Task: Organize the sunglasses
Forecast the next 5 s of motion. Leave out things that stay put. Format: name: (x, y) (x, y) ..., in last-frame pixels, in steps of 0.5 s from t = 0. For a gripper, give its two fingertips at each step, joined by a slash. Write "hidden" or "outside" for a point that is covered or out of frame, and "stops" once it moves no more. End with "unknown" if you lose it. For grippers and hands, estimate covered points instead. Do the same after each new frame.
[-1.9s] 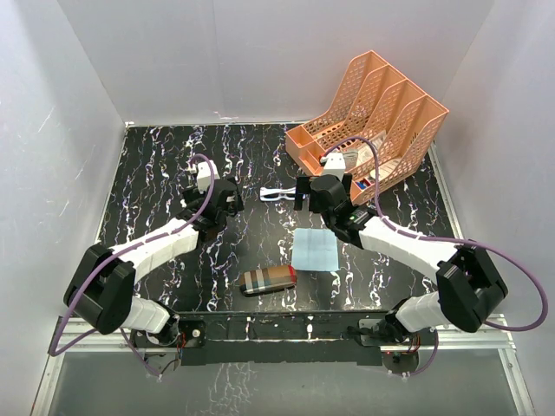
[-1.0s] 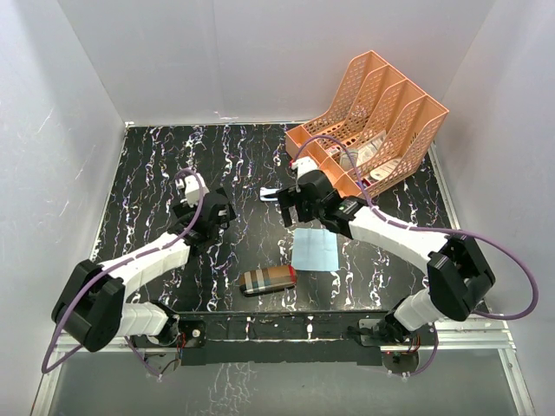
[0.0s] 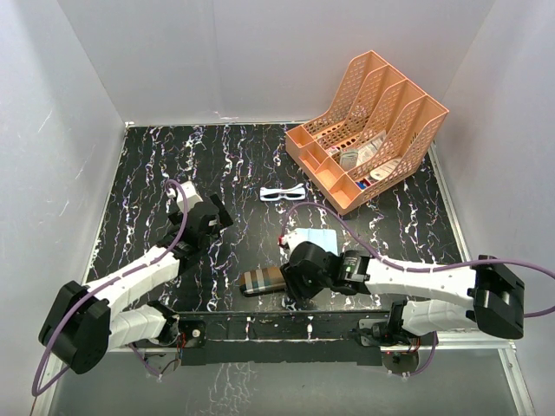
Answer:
robot's left gripper: (197, 222)/(223, 210) (198, 223)/(225, 211) (197, 223)/(224, 212) (197, 225)/(223, 213) (196, 225)/(222, 213) (184, 238)/(209, 221) stops
robot's right gripper: (289, 295)/(298, 288) (289, 298)/(297, 292) (276, 288)/(285, 282) (279, 263)/(288, 258) (274, 256)/(284, 250) (264, 256)/(282, 244) (263, 280)/(284, 261) (258, 288)/(279, 269) (258, 292)/(278, 272) stops

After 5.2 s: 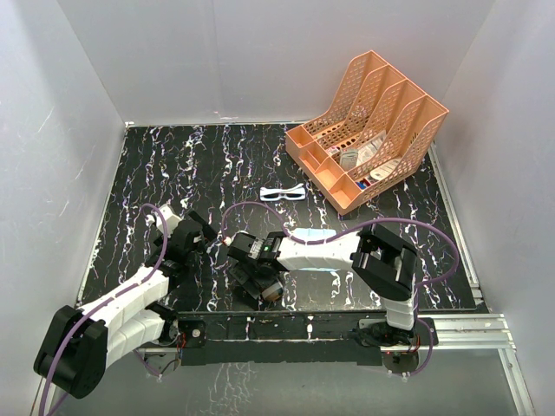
plaid glasses case: (265, 276) (262, 276) (262, 276) (258, 243) (267, 258) (266, 267) stops
robot's right gripper: (256, 293)/(274, 274) (257, 291)/(272, 276) (257, 290)/(272, 275) (253, 254)/(269, 240) (262, 269)/(277, 256) (261, 278)/(276, 265) (257, 277)/(271, 264) (258, 277)/(272, 264) (260, 274)/(274, 260) stops

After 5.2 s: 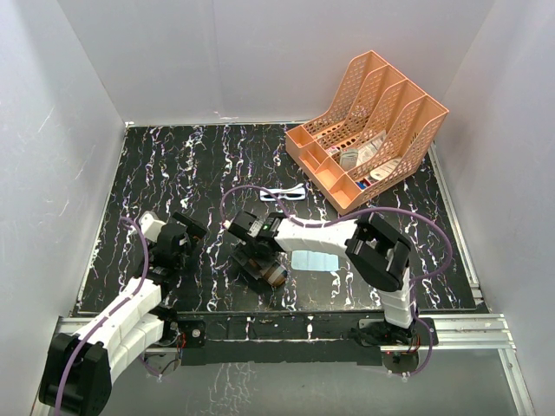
plaid glasses case: (264, 264) (264, 264) (264, 264) (264, 264) (264, 264) (262, 265) (256, 259) (258, 232) (273, 219) (268, 222) (267, 217)
robot's left gripper: (182, 243)/(199, 222) (182, 244)/(200, 223) (183, 243)/(200, 222) (183, 243)/(200, 222) (183, 244)/(200, 223) (183, 244)/(200, 223) (184, 244)/(201, 223) (200, 240)/(217, 221) (224, 212)/(239, 202) (238, 200)/(247, 197) (246, 195)/(249, 200)
robot's right gripper: (257, 274)/(274, 256) (256, 276)/(273, 257) (256, 278)/(272, 259) (258, 276)/(270, 260) (258, 275)/(270, 261) (258, 275)/(270, 261) (249, 270)/(263, 256) (248, 241)/(261, 229) (264, 228)/(273, 218) (261, 229)/(265, 221) (260, 225)/(262, 216)

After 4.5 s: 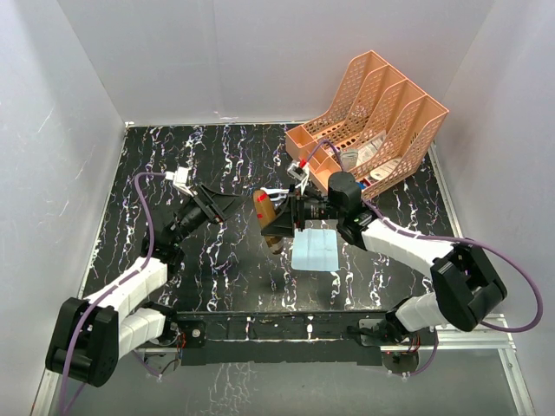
plaid glasses case: (268, 222) (266, 217) (265, 211) (264, 207) (264, 208) (264, 209) (263, 209) (263, 208) (264, 207) (268, 204) (271, 204)
robot's left gripper: (239, 198)/(248, 197) (246, 195)/(249, 200) (250, 195)/(252, 204) (256, 194)/(257, 206) (264, 197)/(266, 211) (266, 196)/(266, 208) (265, 198)/(265, 209) (265, 198)/(265, 206) (267, 198)/(266, 205) (271, 196)/(268, 203) (272, 195)/(268, 203)
robot's right gripper: (261, 230)/(264, 221) (259, 224)/(261, 215) (258, 214)/(258, 205) (258, 215)/(258, 207) (257, 216)/(258, 208) (258, 217)/(258, 209) (258, 218)/(258, 209) (258, 217)/(258, 208) (258, 216)/(258, 207) (265, 211)/(263, 205) (273, 208)/(266, 203)

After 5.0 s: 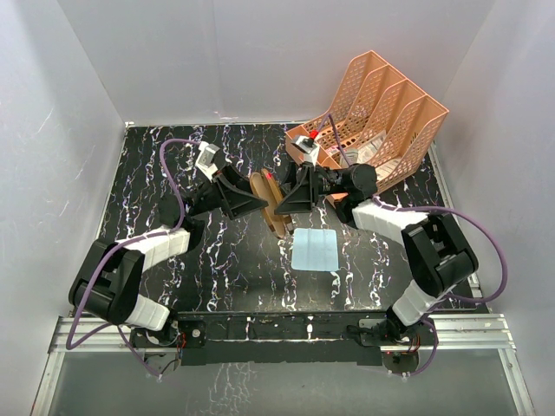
plaid glasses case: (271, 204) (276, 203) (277, 201) (280, 201) (283, 200) (285, 198) (281, 193) (277, 187) (261, 199) (244, 225) (242, 231)
robot's left gripper: (272, 195)/(268, 203) (273, 196)/(269, 204) (272, 196)/(269, 207) (274, 198)/(272, 209) (277, 199)/(277, 211) (283, 211)/(283, 223) (283, 239)/(283, 241) (236, 201)/(241, 199) (195, 184)/(209, 177) (182, 183)/(196, 174) (185, 187)/(199, 179)
robot's right gripper: (274, 208)/(267, 203) (279, 204)/(272, 203) (281, 201)/(273, 200) (284, 200)/(277, 199) (287, 198)/(280, 197) (290, 184)/(283, 183) (293, 164)/(284, 161) (291, 172)/(284, 167) (260, 189)/(260, 186) (236, 216)/(241, 214) (233, 223)/(238, 221)

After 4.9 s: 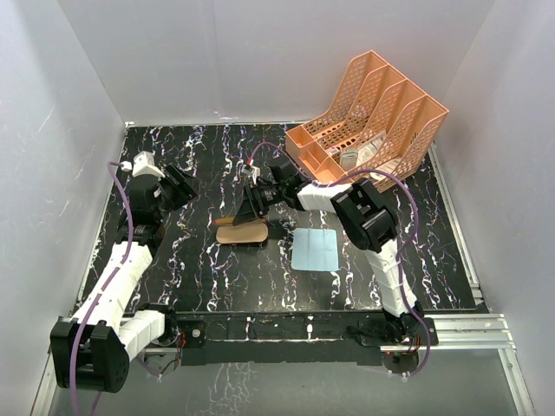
plaid glasses case: (242, 231) (240, 231) (238, 230) (238, 225) (239, 219) stops
robot's left gripper: (185, 188)/(198, 179) (187, 187)/(201, 178) (188, 187)/(202, 178) (189, 187)/(203, 179) (191, 188)/(204, 179) (195, 194)/(208, 186) (200, 198)/(211, 191) (221, 205)/(233, 200) (216, 212)/(229, 207) (216, 221)/(228, 215) (216, 220)/(229, 214)
robot's right gripper: (233, 223)/(238, 222) (231, 223)/(236, 221) (230, 223)/(236, 221) (232, 212)/(241, 208) (241, 196)/(253, 188) (264, 211)/(275, 205) (285, 223)/(291, 220) (294, 230)/(295, 230) (290, 237)/(291, 237) stops

